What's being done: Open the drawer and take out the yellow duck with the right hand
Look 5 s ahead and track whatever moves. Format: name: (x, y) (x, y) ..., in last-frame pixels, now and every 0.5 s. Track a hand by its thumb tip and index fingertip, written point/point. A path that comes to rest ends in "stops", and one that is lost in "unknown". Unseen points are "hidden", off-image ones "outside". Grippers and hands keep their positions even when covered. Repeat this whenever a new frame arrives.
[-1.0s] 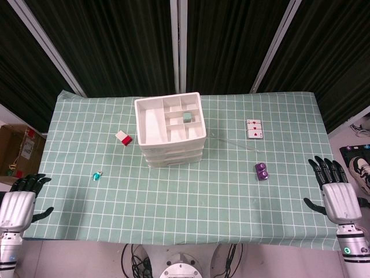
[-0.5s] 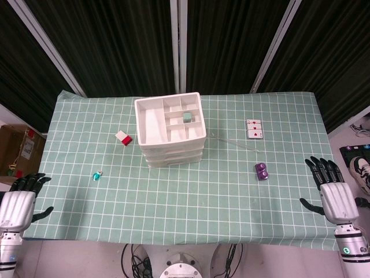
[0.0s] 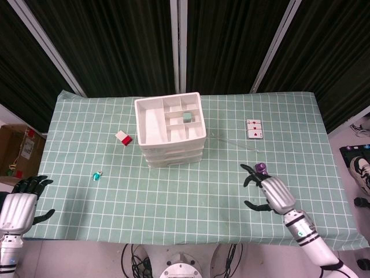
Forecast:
clear plastic drawer: (172, 136) (172, 136) (172, 136) (169, 136) (168, 139) (168, 147) (168, 150) (168, 150) (168, 154) (171, 168) (171, 168)
right robot hand: (245, 202)/(240, 165) (188, 192)/(183, 163) (172, 180)/(166, 152) (168, 176)/(162, 152) (167, 178)/(159, 155) (169, 187)/(159, 165) (179, 203)/(167, 169) (187, 189)/(176, 155) (188, 185)/(178, 165) (192, 200)/(180, 182) (196, 193)/(178, 176)

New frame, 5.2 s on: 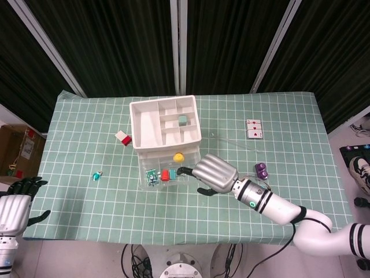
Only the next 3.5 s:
small yellow duck: (179, 157) hidden hidden hidden (173, 165) (187, 215) hidden (174, 217)
right robot hand: (198, 190)/(177, 173) (176, 175)/(164, 169) (172, 164)/(163, 165) (174, 166)/(163, 165) (175, 170)/(161, 167) (185, 219)/(173, 215) (180, 219)/(170, 214) (182, 217)/(162, 207)

